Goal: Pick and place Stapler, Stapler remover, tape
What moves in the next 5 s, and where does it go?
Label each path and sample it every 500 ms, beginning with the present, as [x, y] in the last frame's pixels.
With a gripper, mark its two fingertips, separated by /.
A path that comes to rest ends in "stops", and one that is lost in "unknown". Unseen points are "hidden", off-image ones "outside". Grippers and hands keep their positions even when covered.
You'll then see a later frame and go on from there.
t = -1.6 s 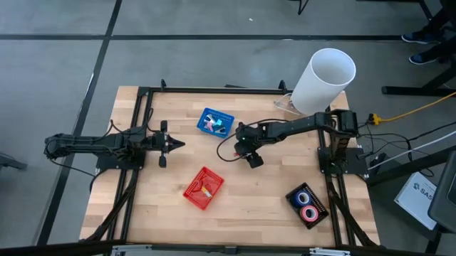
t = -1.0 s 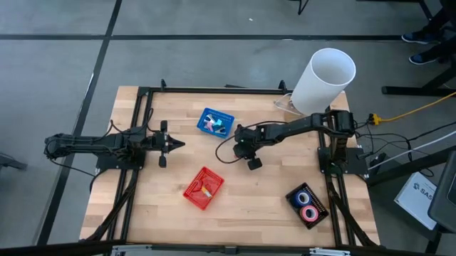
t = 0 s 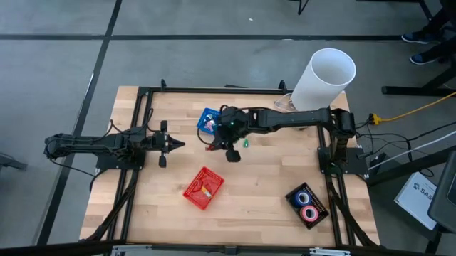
small red stapler: [211, 148] [206, 166] [202, 182] [201, 187] [201, 191] stops
small green stapler: [246, 143] [246, 143] [246, 143] [246, 143] [246, 143] [246, 143] hidden hidden [246, 143] [247, 145] [249, 152]
robot's right gripper: [212, 149]/[211, 147] [203, 173]/[203, 171] [200, 182]/[201, 180] [201, 192]/[202, 188] [201, 195]/[203, 185] [216, 181]/[217, 170] [232, 160]/[231, 149] [244, 142]/[238, 135] [249, 147]/[242, 140] [250, 147]/[243, 140] [253, 159]/[247, 151]

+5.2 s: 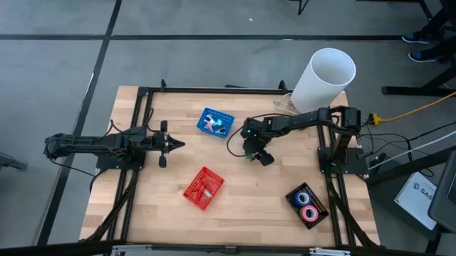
small green stapler: [250, 154] [251, 154] hidden hidden [204, 169] [197, 179] [195, 186] [194, 192] stops
robot's right gripper: [251, 160]/[246, 153] [249, 158]/[247, 155] [235, 155]/[234, 153] [216, 155]/[215, 152] [204, 172]/[203, 170] [194, 183]/[194, 180] [199, 194]/[198, 188] [198, 197]/[197, 191] [230, 188]/[227, 174] [268, 173]/[263, 157] [283, 162]/[280, 145]

